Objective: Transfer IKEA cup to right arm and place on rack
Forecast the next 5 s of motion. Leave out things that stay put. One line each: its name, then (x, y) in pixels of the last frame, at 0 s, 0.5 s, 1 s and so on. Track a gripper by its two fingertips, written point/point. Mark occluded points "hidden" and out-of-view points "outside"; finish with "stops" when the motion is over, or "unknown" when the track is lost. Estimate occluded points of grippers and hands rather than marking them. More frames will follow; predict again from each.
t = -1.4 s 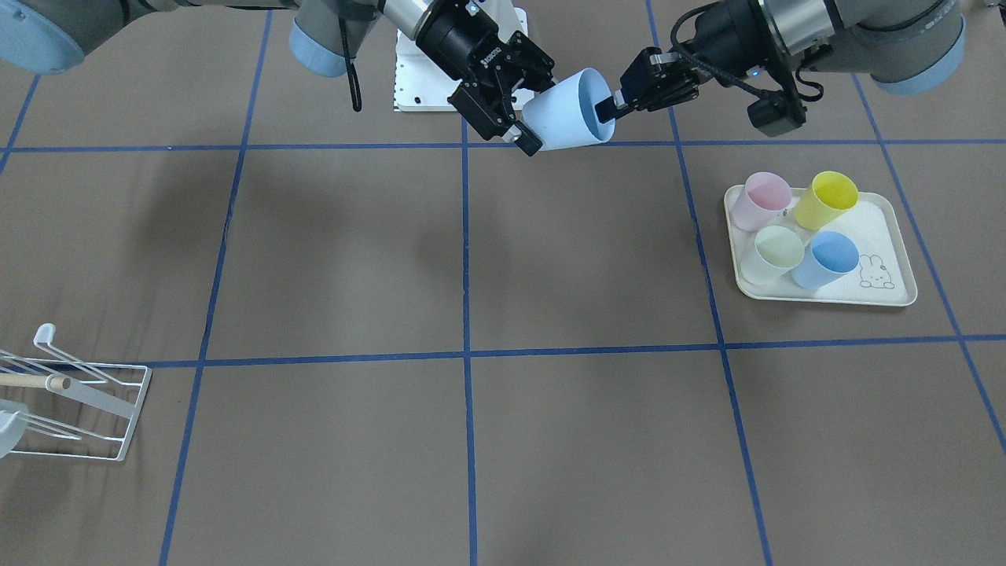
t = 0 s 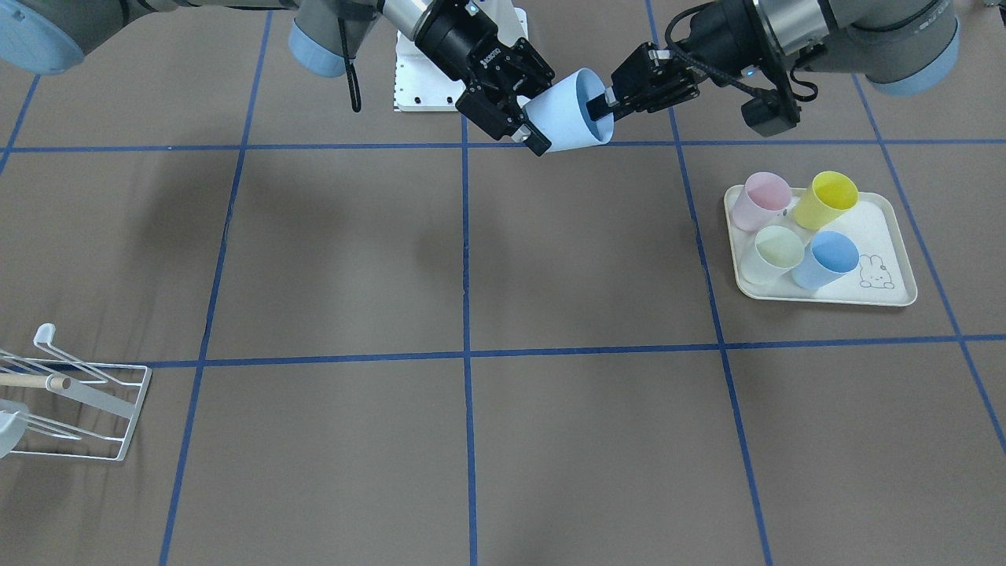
light blue cup: (569, 112) (558, 125) (547, 138) (483, 160) (363, 192) (246, 219) (141, 228) (35, 237) (24, 272) (13, 307) (4, 335)
robot's left gripper: (597, 116)/(594, 115) (625, 119)/(592, 102) (703, 158)/(671, 139) (803, 195)/(767, 174) (878, 225)/(831, 206) (923, 233)/(871, 214) (997, 237)/(942, 217) outside/(977, 210) stops
robot's right gripper: (567, 122)/(547, 149) (567, 122)/(547, 149) (557, 136)/(534, 164) (501, 166)/(472, 190) (376, 193)/(338, 211) (215, 210)/(178, 231) (63, 198)/(41, 228) outside outside outside outside

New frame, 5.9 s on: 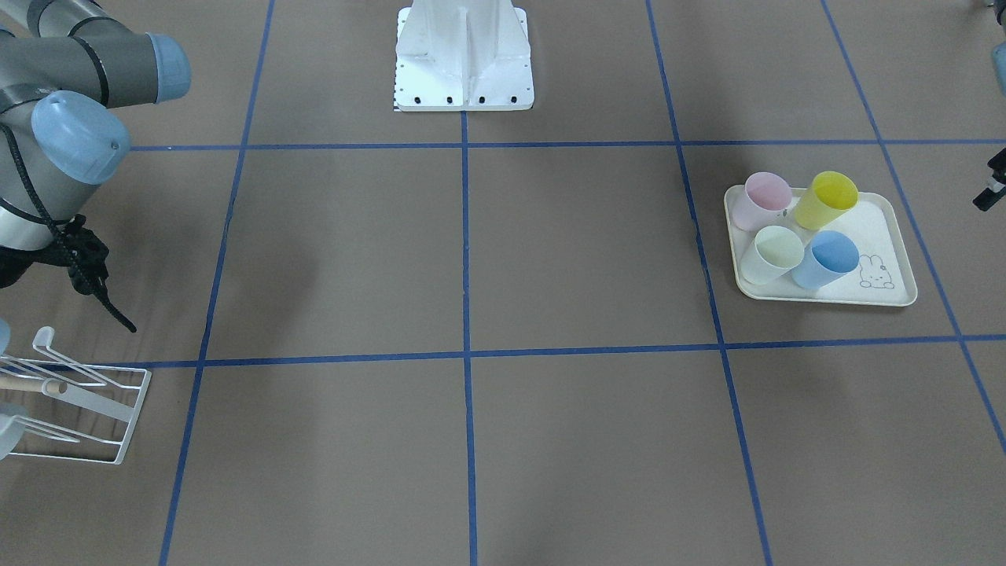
light blue cup: (0, 335) (0, 335) (1, 331) (1, 328) (2, 325) (11, 341) (16, 351) stops
robot's left gripper: outside/(980, 209) outside/(980, 210) outside/(980, 210) outside/(980, 210) outside/(979, 210) outside/(980, 211) outside/(980, 210) outside/(979, 209) outside/(978, 210) (1000, 244)/(947, 229) (945, 259)/(892, 249)
robot's right gripper: outside outside outside outside outside outside outside (9, 284)/outside (167, 254)/(118, 295) (340, 215)/(279, 244) (411, 192)/(349, 217)

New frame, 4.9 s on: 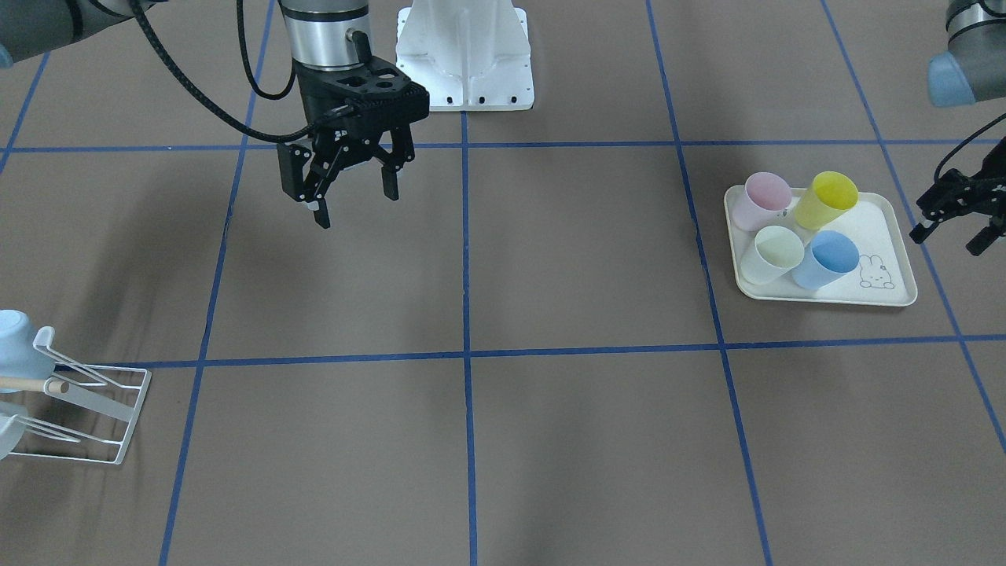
light blue cup: (825, 261) (825, 261) (825, 261) (825, 261) (825, 262) (824, 263) (829, 265) (841, 266) (843, 263) (786, 235) (739, 212)
robot's left gripper: (954, 256)/(901, 246) (905, 263)/(853, 256) (875, 264)/(839, 259) (864, 264)/(843, 261) (858, 263)/(848, 261) (857, 263)/(849, 261) (855, 262)/(854, 261) (885, 265)/(883, 265) (881, 265)/(880, 264) (825, 240)/(824, 240) (772, 204)/(771, 203)
robot's right gripper: (404, 195)/(342, 220) (428, 182)/(366, 207) (430, 183)/(368, 208) (429, 186)/(366, 211) (428, 189)/(365, 213) (426, 190)/(364, 214) (426, 192)/(363, 216) (426, 194)/(363, 218) (444, 209)/(382, 236) (467, 233)/(410, 267) (519, 275)/(470, 318)

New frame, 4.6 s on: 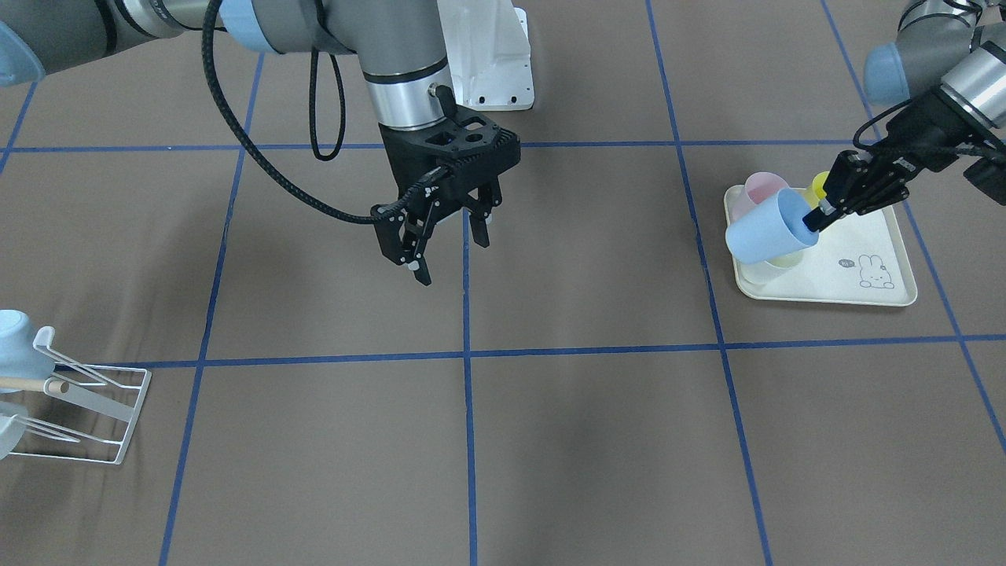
light blue cup: (772, 228) (728, 207) (685, 186) (642, 165) (628, 156) (621, 154) (615, 154) (608, 154) (605, 155) stops
robot's left gripper: (810, 229)/(809, 228) (758, 196)/(757, 195) (709, 173)/(708, 173) (683, 167)/(682, 166) (674, 159)/(673, 158) (655, 155)/(654, 155) (654, 157)/(653, 156) (651, 159)/(650, 158) (646, 159)/(645, 159) (643, 161)/(642, 160) (637, 162)/(636, 161)
robot's right gripper: (479, 245)/(426, 281) (532, 266)/(486, 313) (567, 221)/(536, 274) (569, 197)/(546, 250) (578, 172)/(559, 225) (586, 162)/(566, 215) (586, 157)/(566, 209) (586, 154)/(567, 205) stops

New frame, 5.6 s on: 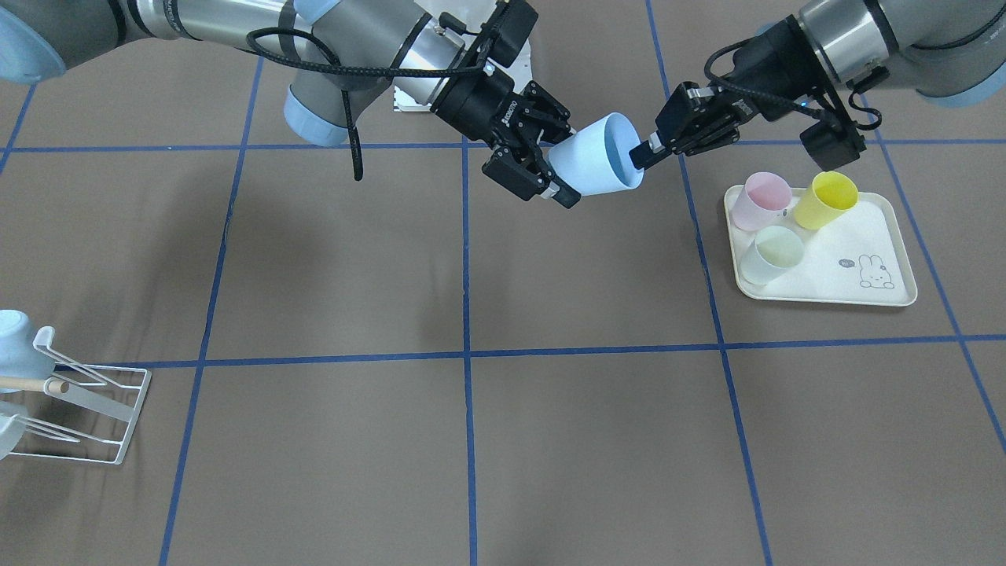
light blue cup: (594, 157) (591, 156) (580, 174) (568, 196) (556, 217) (449, 261) (319, 311) (202, 345) (123, 338) (44, 331) (8, 325)
robot's left gripper: (635, 163)/(634, 162) (632, 162)/(631, 161) (630, 158)/(625, 155) (666, 166)/(631, 142) (730, 187)/(695, 162) (828, 224)/(788, 202) (883, 242)/(835, 223) (895, 247)/(846, 231) stops
robot's right gripper: (589, 159)/(576, 200) (589, 164)/(578, 200) (586, 168)/(575, 203) (584, 172)/(573, 207) (556, 217)/(538, 254) (481, 277)/(451, 314) (334, 326)/(300, 365) (163, 337)/(130, 380) (14, 328)/outside outside outside

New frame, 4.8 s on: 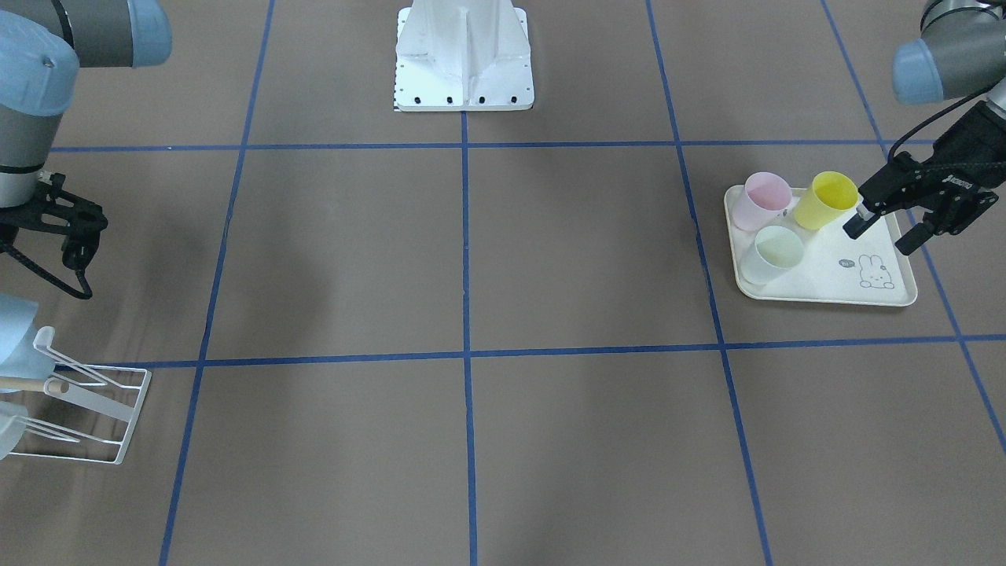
light blue cup: (2, 327) (16, 322) (27, 320) (32, 322) (37, 324) (46, 329) (67, 343) stops
robot's left gripper: (898, 251)/(850, 235) (897, 251)/(849, 235) (897, 251)/(849, 236) (897, 251)/(849, 235) (897, 251)/(849, 235) (897, 251)/(849, 235) (899, 252)/(850, 236) (901, 248)/(853, 233) (906, 243)/(857, 229) (890, 247)/(840, 238) (856, 247)/(805, 240)
robot's right gripper: outside outside outside outside outside outside outside/(6, 353) (35, 307)/(45, 361) (125, 296)/(110, 345) (248, 263)/(198, 303) (361, 237)/(300, 270)

